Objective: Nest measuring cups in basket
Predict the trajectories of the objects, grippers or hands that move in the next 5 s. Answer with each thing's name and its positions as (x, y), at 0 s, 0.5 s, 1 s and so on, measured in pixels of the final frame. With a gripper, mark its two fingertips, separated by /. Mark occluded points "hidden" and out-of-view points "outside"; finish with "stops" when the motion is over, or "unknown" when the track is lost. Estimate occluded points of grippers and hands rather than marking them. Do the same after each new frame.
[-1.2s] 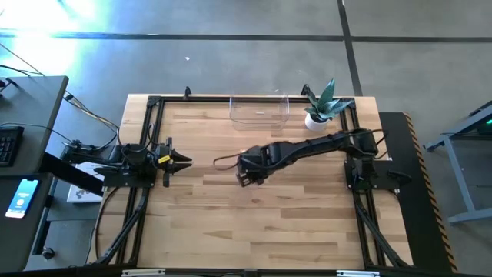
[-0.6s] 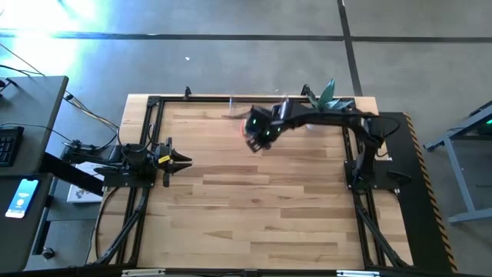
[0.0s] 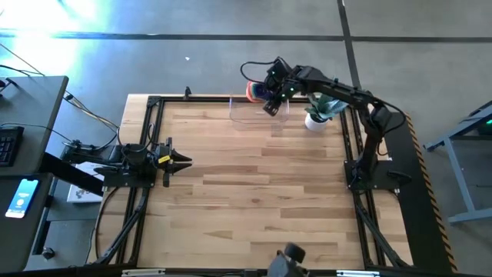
stack of colorful measuring cups: (258, 92) (258, 103) (258, 109) stops
robot's right gripper: (267, 105)/(270, 100) (267, 113)/(269, 109) (267, 120)/(269, 115) (268, 120)/(270, 115) (268, 121)/(271, 115) (263, 116)/(267, 110) (251, 115)/(256, 109) (266, 133)/(269, 127) (294, 146)/(296, 138) (305, 152)/(306, 144) (304, 156)/(305, 149)

